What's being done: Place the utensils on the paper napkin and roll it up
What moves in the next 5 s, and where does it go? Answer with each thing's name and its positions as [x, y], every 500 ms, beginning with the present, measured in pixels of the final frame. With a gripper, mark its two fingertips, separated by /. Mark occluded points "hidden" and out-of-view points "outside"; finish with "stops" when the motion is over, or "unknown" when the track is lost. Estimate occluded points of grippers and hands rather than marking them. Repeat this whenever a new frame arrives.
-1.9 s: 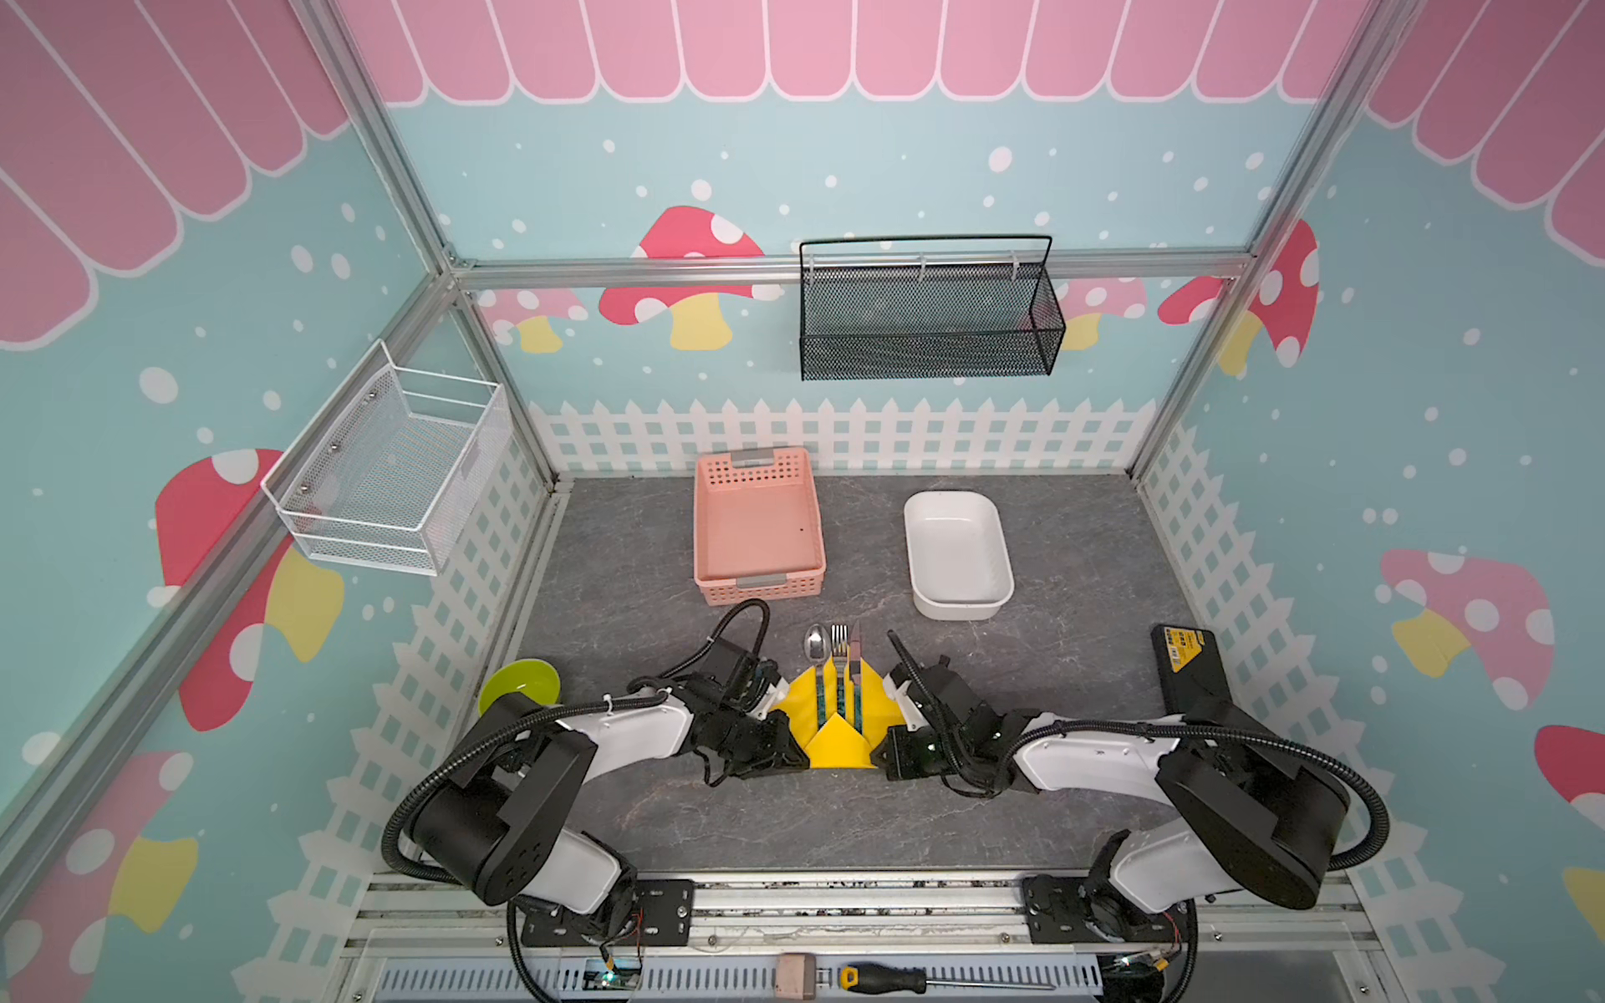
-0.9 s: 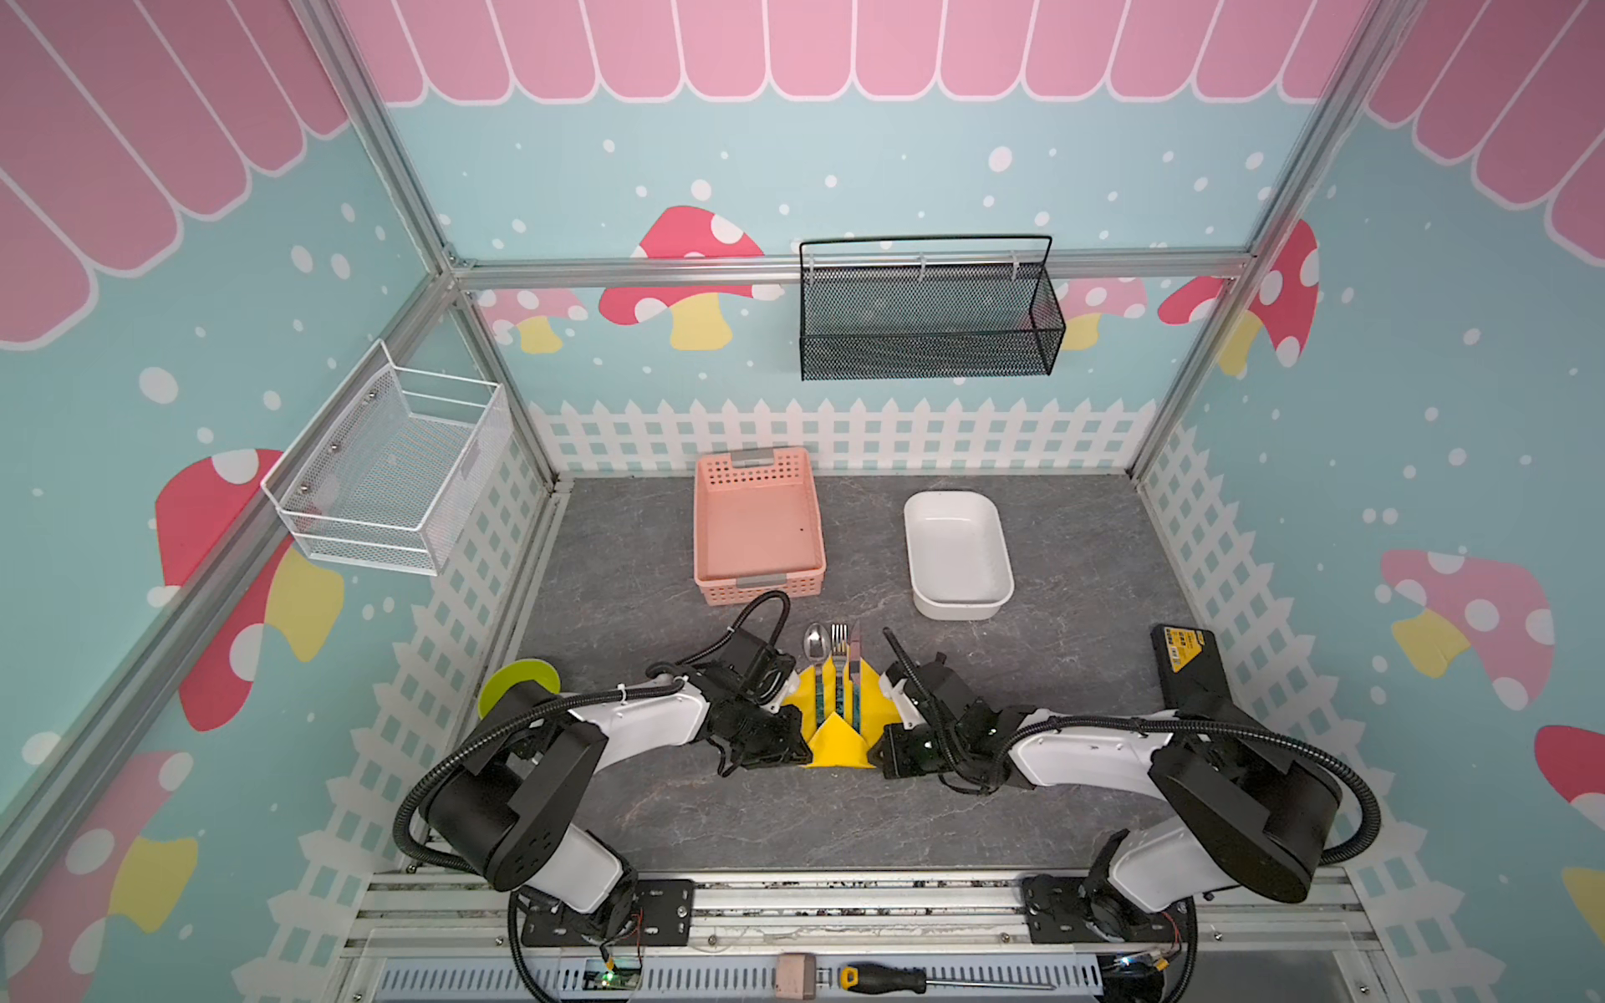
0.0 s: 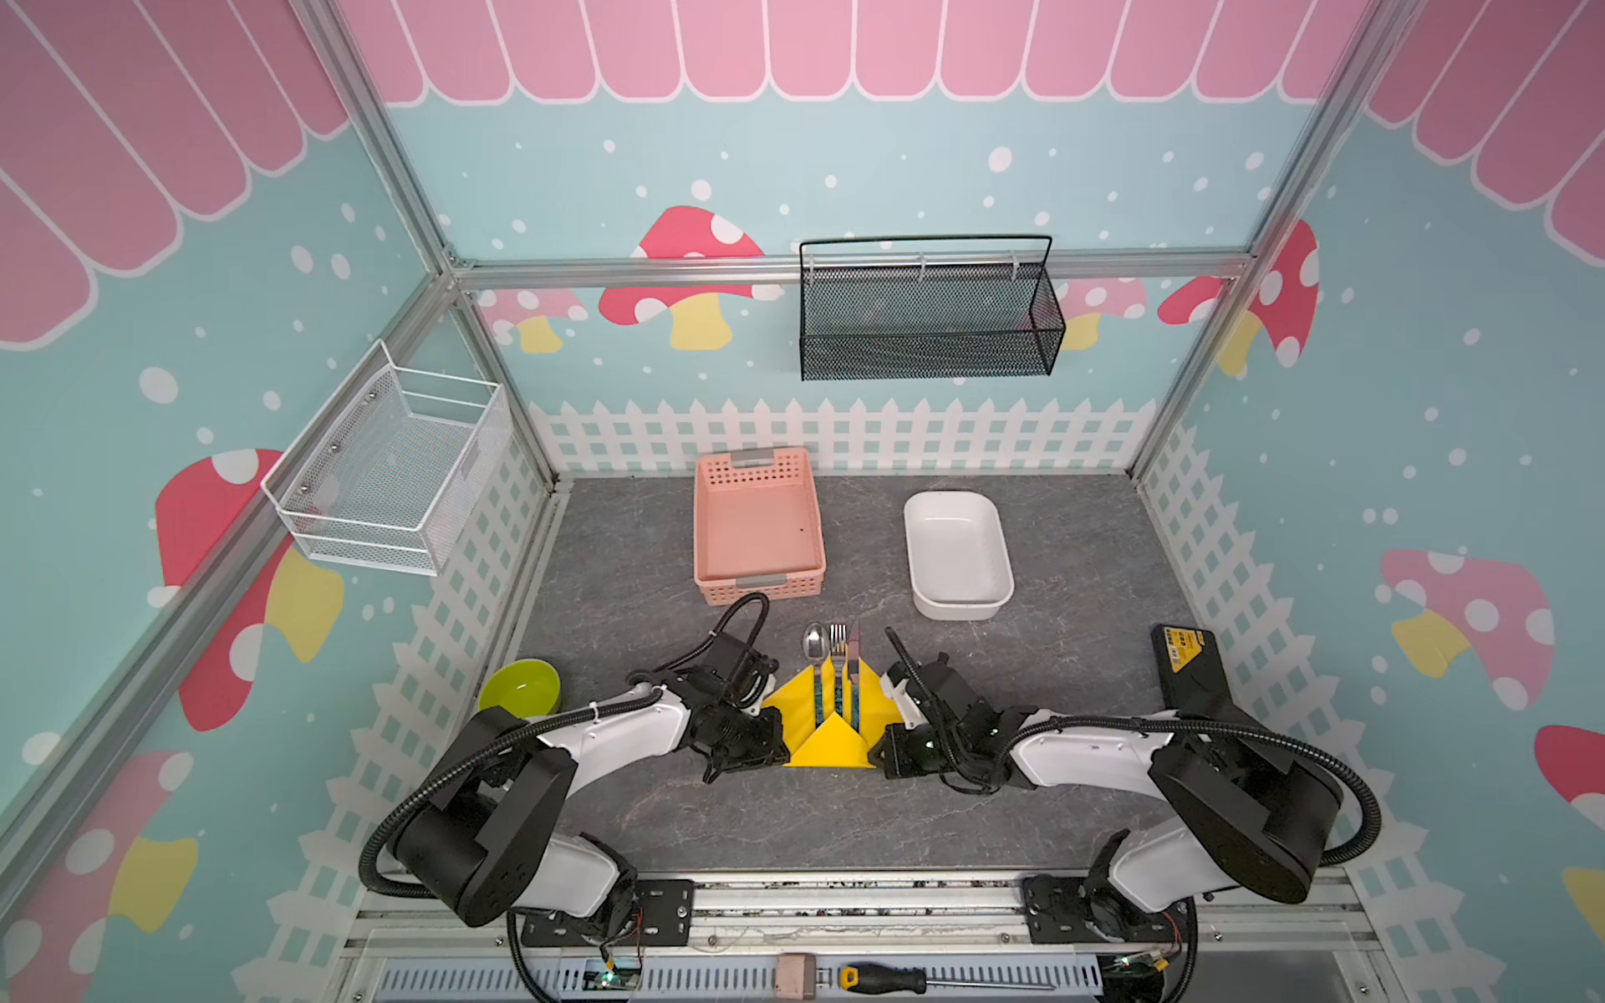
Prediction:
left gripper: [787, 762]/[787, 752] [805, 745]/[807, 735] [802, 753]/[803, 743] [799, 761]/[799, 751] [798, 765]/[798, 755] [801, 763]/[801, 755] [822, 747]/[824, 740] [835, 738]/[837, 731] stops
right gripper: [868, 760]/[868, 752] [868, 760]/[868, 752] [877, 762]/[877, 754] [887, 764]/[887, 756] [884, 756]/[884, 748] [873, 759]/[873, 751] [868, 765]/[868, 757] [883, 748]/[883, 740] [907, 726]/[907, 718] [919, 731]/[919, 723] [902, 737]/[902, 729]

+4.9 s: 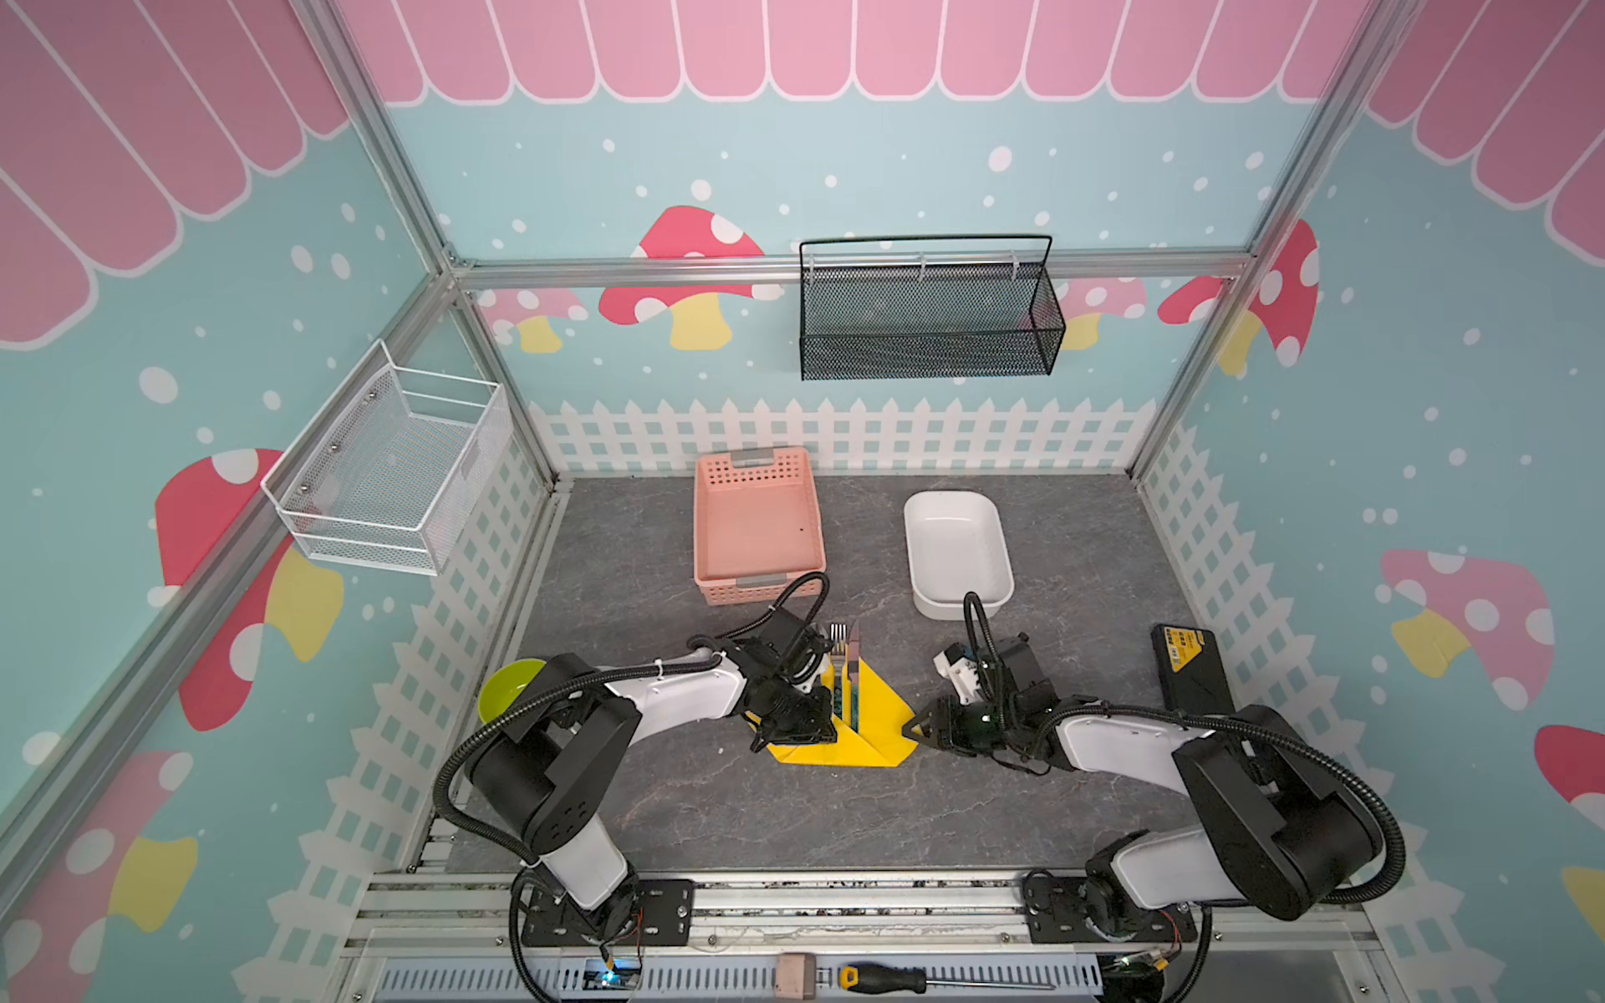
right gripper: [903, 735]/[903, 727] [898, 745]/[898, 737] [905, 730]/[905, 722] [895, 720]/[895, 712] [885, 710]/[885, 702] [856, 703]/[856, 696] [839, 699]/[840, 692] [849, 704]/[850, 697] stops

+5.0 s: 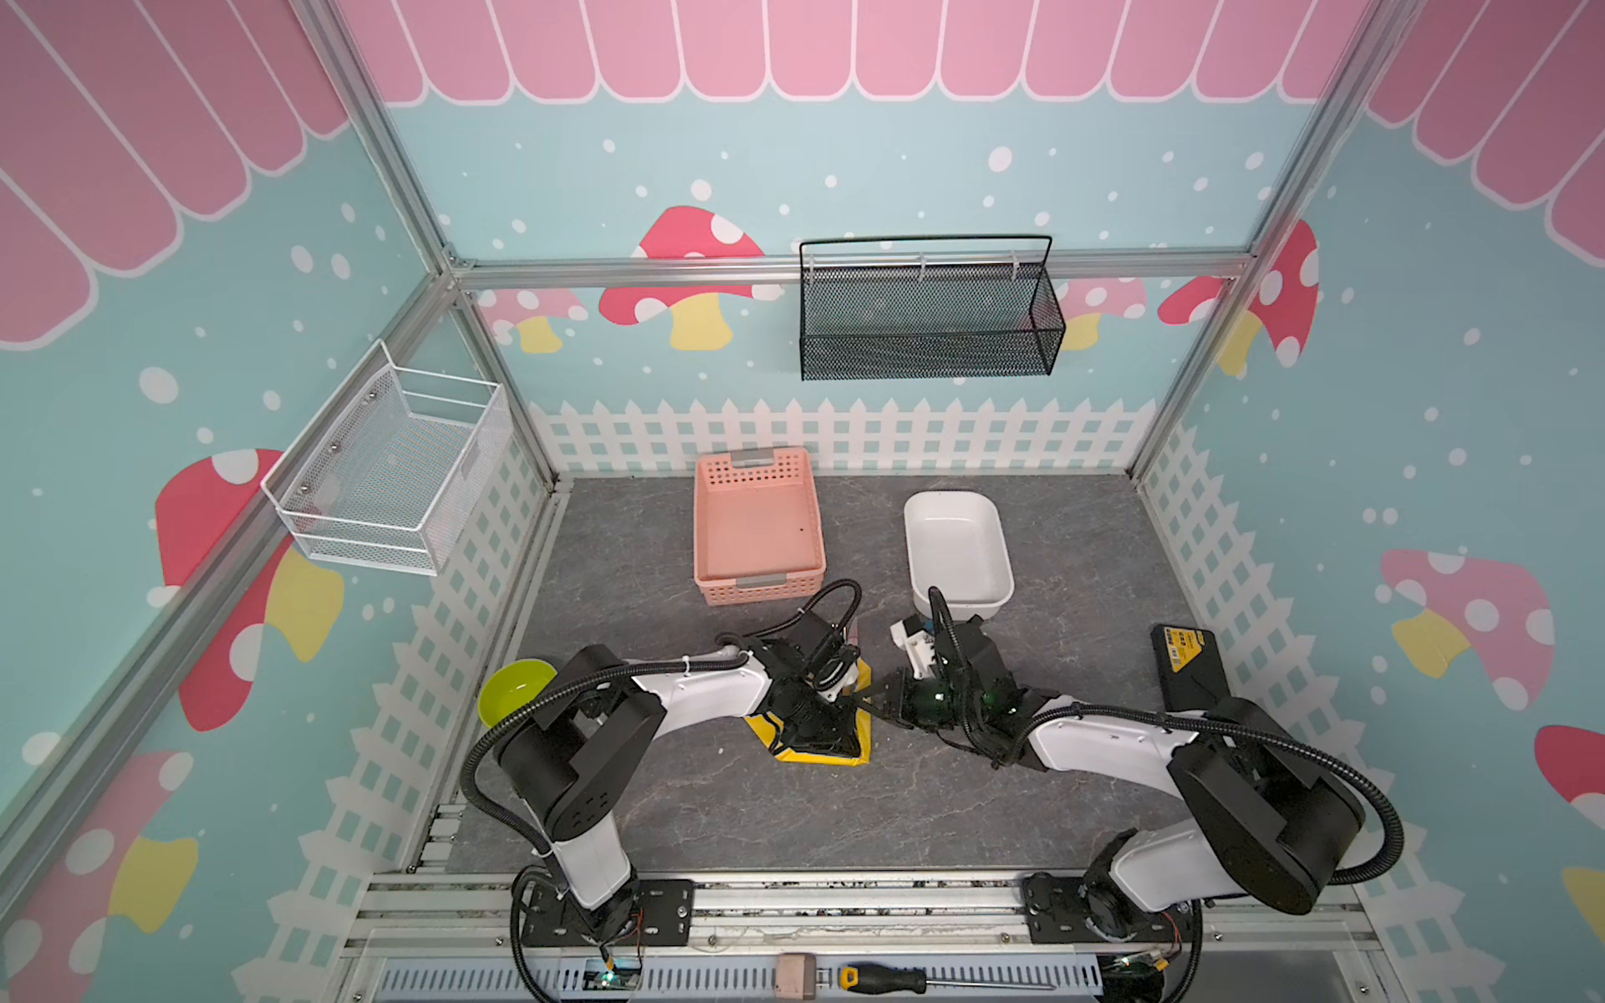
left gripper: [858, 755]/[858, 747] [853, 751]/[853, 743] [833, 736]/[833, 729] [825, 742]/[825, 735] [825, 742]/[825, 735] [825, 742]/[825, 735] [825, 742]/[825, 735] [816, 748]/[818, 741] stops
right gripper: [855, 700]/[855, 695] [848, 702]/[848, 695] [849, 703]/[849, 696] [839, 707]/[839, 700] [831, 707]/[831, 700] [827, 715]/[828, 703] [824, 721]/[826, 706] stops

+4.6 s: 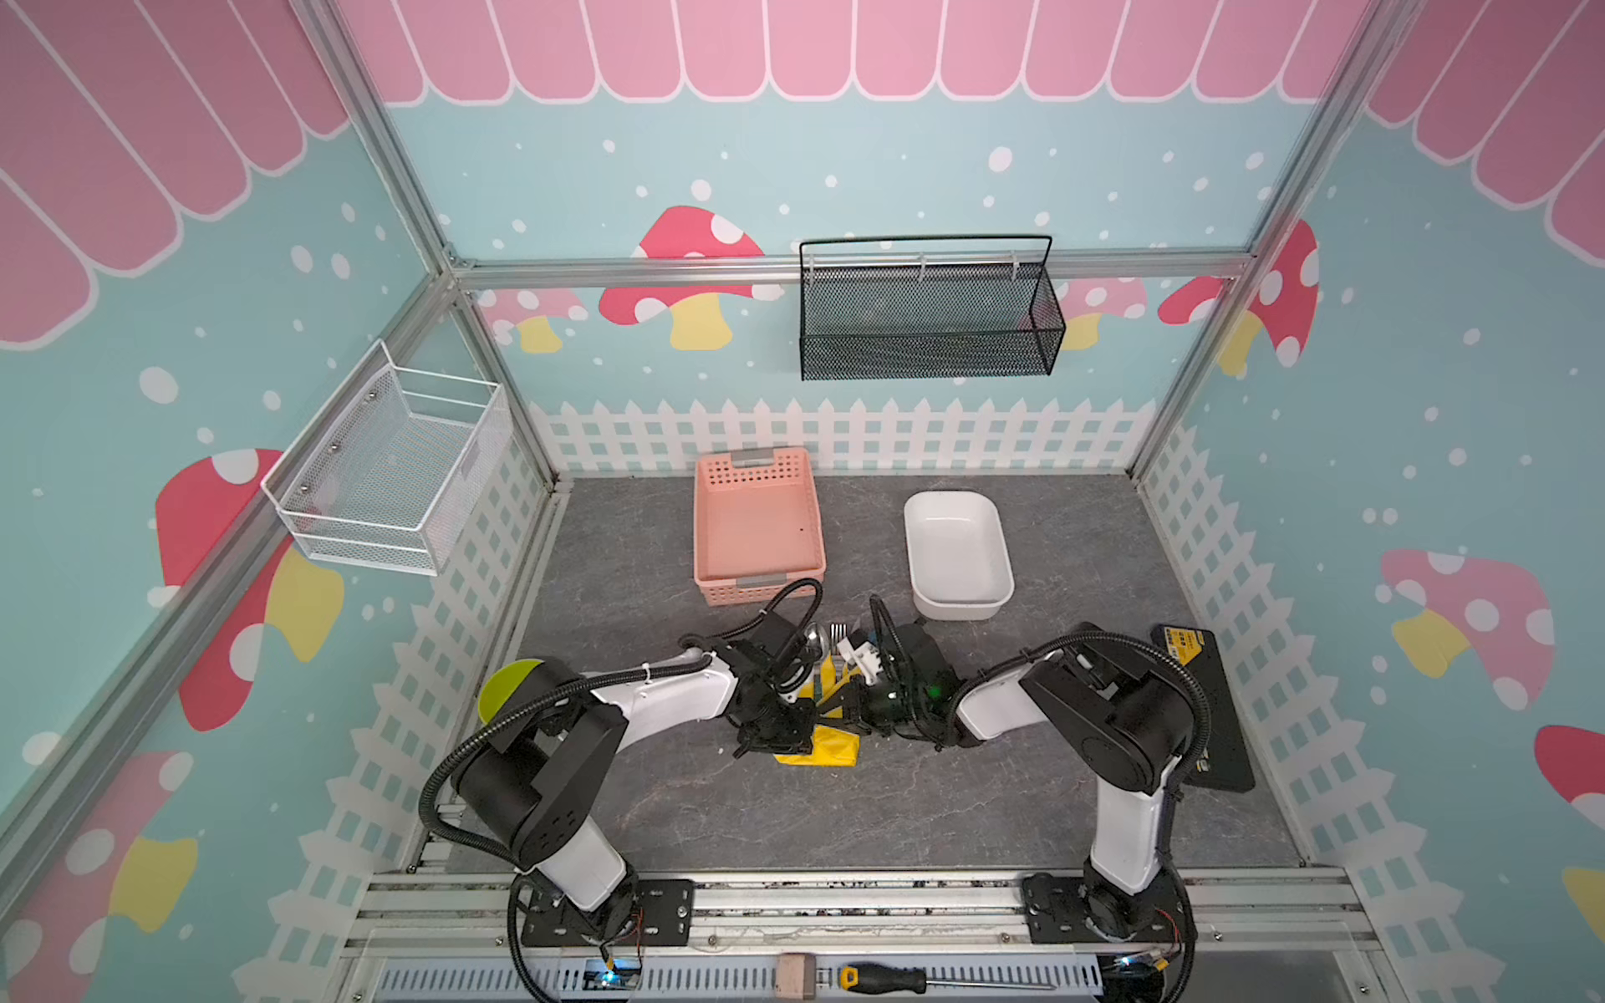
left gripper: [810, 752]/[812, 745] [806, 739]/[810, 730] [803, 725]/[807, 716] [800, 715]/[805, 705] [801, 718]/[807, 709] stops
right gripper: [812, 720]/[815, 705] [811, 719]/[814, 705] [809, 718]/[813, 705] [807, 717]/[812, 705] [807, 719]/[812, 705] [807, 720]/[812, 705] [809, 717]/[814, 702] [822, 709]/[829, 693] [855, 720]/[858, 712] [850, 736]/[852, 729] [845, 751]/[847, 743]

